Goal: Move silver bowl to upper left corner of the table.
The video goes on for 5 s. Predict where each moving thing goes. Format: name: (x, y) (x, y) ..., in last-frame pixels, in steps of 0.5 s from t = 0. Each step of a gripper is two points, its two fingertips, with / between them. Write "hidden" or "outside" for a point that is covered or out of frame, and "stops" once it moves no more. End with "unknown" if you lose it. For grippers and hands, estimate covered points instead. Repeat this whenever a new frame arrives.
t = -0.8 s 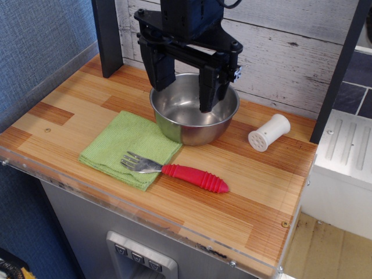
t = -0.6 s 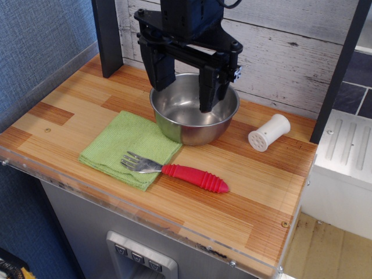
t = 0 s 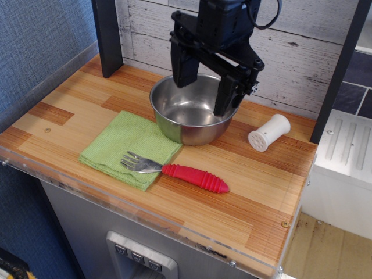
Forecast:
silver bowl: (194, 109) (194, 109) (194, 109) (194, 109) (192, 107) (194, 102) (198, 96) (189, 82) (148, 60) (131, 61) (131, 72)
black robot gripper: (183, 86)/(219, 115) (197, 87)/(224, 120) (195, 122)/(220, 155) (193, 124)/(212, 153) (198, 128)/(207, 141) (203, 126)/(209, 134) (209, 120)/(214, 128) (203, 107)/(208, 116) (166, 84)/(173, 93) (150, 82)/(156, 89) (148, 91)/(153, 98)

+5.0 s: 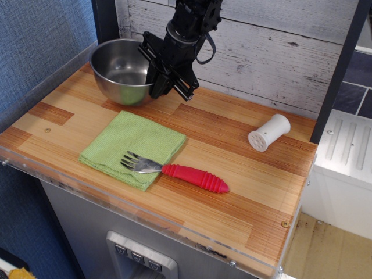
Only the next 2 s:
black robot gripper: (148, 91)/(153, 98) (144, 92)/(151, 101) (138, 91)/(151, 105) (130, 81)/(156, 107) (127, 44)/(155, 71)

